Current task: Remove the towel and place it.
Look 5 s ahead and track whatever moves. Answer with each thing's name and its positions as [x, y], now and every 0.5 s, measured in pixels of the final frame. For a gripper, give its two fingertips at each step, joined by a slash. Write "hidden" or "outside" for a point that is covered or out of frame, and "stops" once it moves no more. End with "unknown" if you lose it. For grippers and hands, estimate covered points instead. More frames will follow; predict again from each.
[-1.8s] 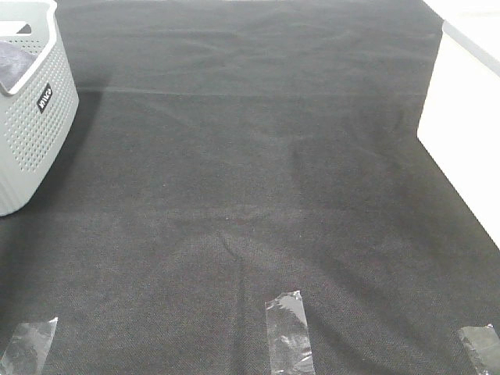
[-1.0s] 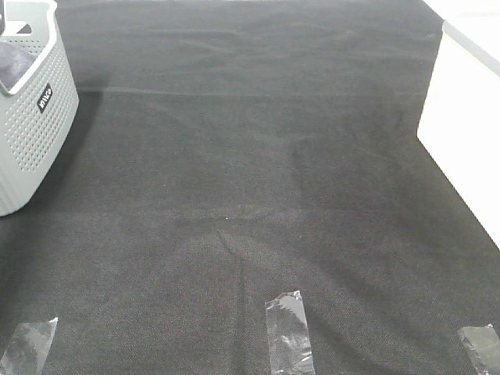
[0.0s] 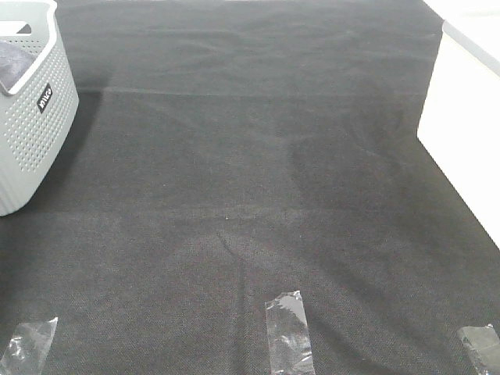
grey-purple towel: [12, 66] [12, 66] [12, 66] [12, 65] [13, 53] [39, 45] [81, 44] [110, 47] [121, 52] [124, 53] [126, 54]
right gripper: outside outside outside outside outside outside outside [426, 139]/[426, 154] [298, 88]/[298, 104] [216, 73]/[218, 87] [187, 67]/[190, 80]

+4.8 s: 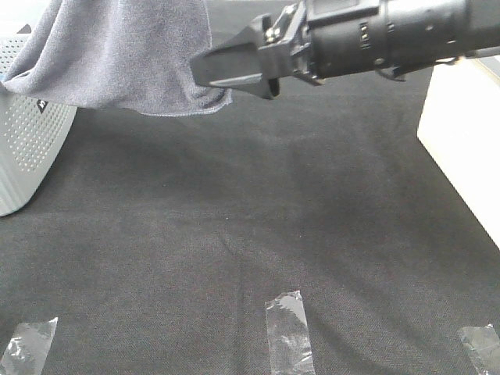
grey-purple towel: [125, 53] [128, 55] [133, 53] [143, 53] [151, 51] [168, 40] [211, 80] [224, 68] [209, 63] [216, 54] [223, 46]
right gripper: [192, 63]/[195, 77] [180, 73]/[182, 86] [183, 74]/[185, 86] [197, 73]/[200, 84] [212, 68]/[215, 79] [252, 34]/[256, 44] outside outside outside outside outside

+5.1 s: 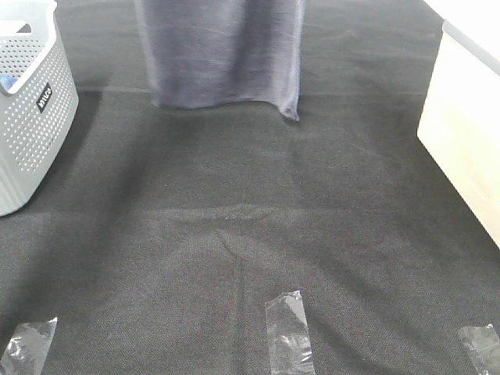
grey-purple towel: [223, 45] [227, 50] [231, 54] [236, 62] [230, 61] [224, 60] [210, 62] [205, 71] [210, 86] [210, 104] [211, 122]

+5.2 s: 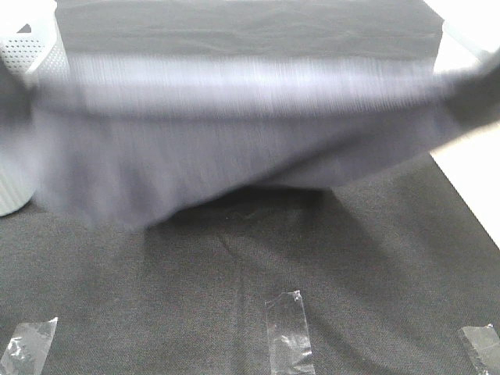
grey-purple towel: [211, 129] [221, 202] [244, 237] [242, 246] [245, 258] [247, 270] [244, 270] stops
left gripper: [30, 111]/[34, 100] [12, 235]/[18, 224] [3, 303]/[6, 295] [20, 331]/[26, 323] outside outside outside outside outside outside outside
right gripper: [439, 95]/[444, 106] [464, 211]/[468, 221] [466, 275]/[469, 283] [449, 297]/[453, 305] outside outside outside outside outside outside outside

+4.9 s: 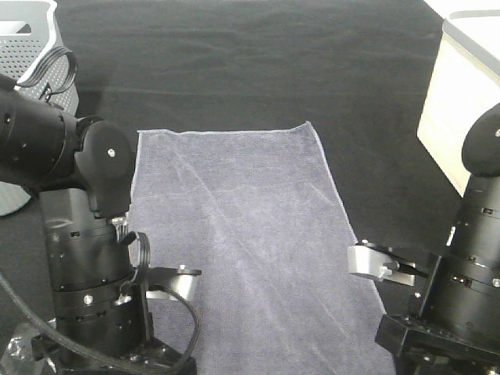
left gripper: outside outside outside [120, 180]/[176, 198] [115, 127]/[169, 131] [118, 138]/[167, 140] [116, 144]/[163, 145] [110, 143]/[156, 144] [118, 146]/[158, 147] [139, 145]/[167, 147] [155, 145]/[173, 146]
right gripper: outside outside outside [348, 168]/[403, 171] [344, 104]/[393, 113] [329, 114]/[373, 120] [317, 125]/[355, 129] [311, 137]/[347, 140] [307, 140]/[341, 142] [299, 139]/[328, 140] [293, 139]/[320, 139]

